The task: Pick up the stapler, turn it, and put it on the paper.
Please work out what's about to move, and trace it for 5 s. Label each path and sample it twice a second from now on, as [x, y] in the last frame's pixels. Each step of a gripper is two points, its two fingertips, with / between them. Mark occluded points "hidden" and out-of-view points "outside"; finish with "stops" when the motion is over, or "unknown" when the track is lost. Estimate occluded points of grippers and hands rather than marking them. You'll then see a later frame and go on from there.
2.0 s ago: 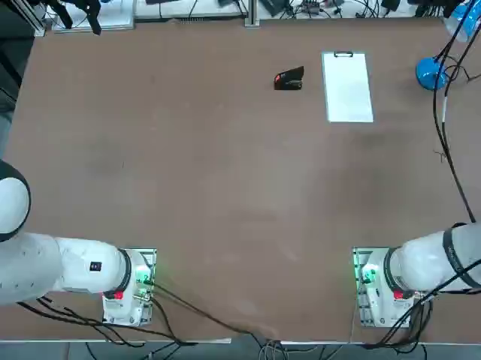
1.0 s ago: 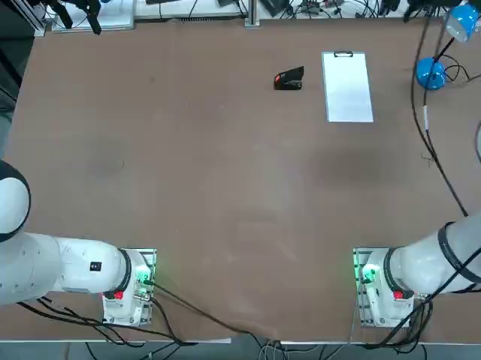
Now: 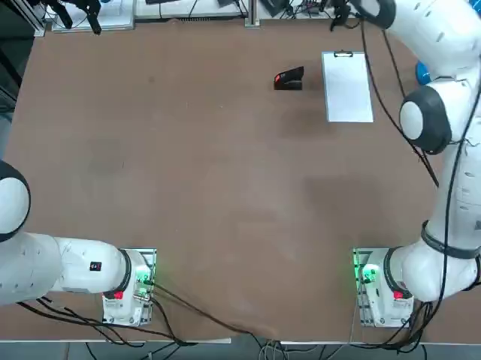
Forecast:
black stapler: [289, 79] [289, 79] [289, 79] [289, 79] [289, 79] [289, 79] [289, 79] [289, 80] [290, 80] [296, 79] [315, 79]
right gripper: [320, 13]/[331, 31] [307, 25]/[313, 45] [300, 39]/[303, 59] [296, 53]/[298, 73] [293, 60]/[296, 79] [294, 64]/[296, 82] [294, 67]/[296, 83] [295, 73]/[296, 83] [295, 75]/[297, 83] [300, 73]/[303, 79] [316, 71]/[322, 75]

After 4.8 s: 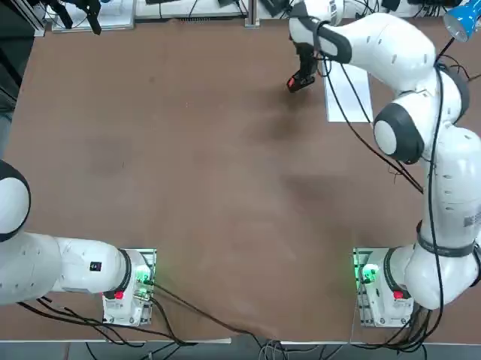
black stapler: [301, 79] [328, 78] [349, 81] [358, 83] [355, 82] [350, 84] stops
right gripper: [304, 71]/[309, 76] [327, 70]/[335, 74] [346, 73]/[355, 74] [353, 75]/[363, 75] [350, 75]/[360, 75] [345, 78]/[355, 78] [343, 79]/[354, 79] [343, 78]/[355, 78] [342, 77]/[357, 78] [341, 76]/[360, 77] [352, 63]/[373, 63]

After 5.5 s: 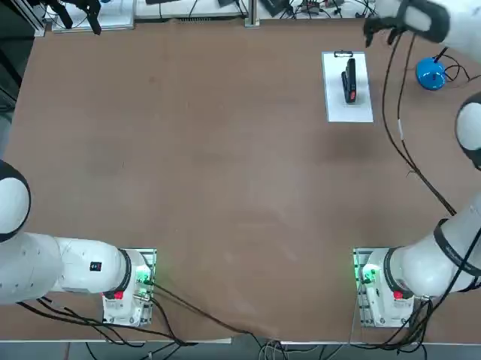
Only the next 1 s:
right gripper: [367, 47]/[390, 44] [389, 26]/[416, 27] [416, 16]/[446, 18]

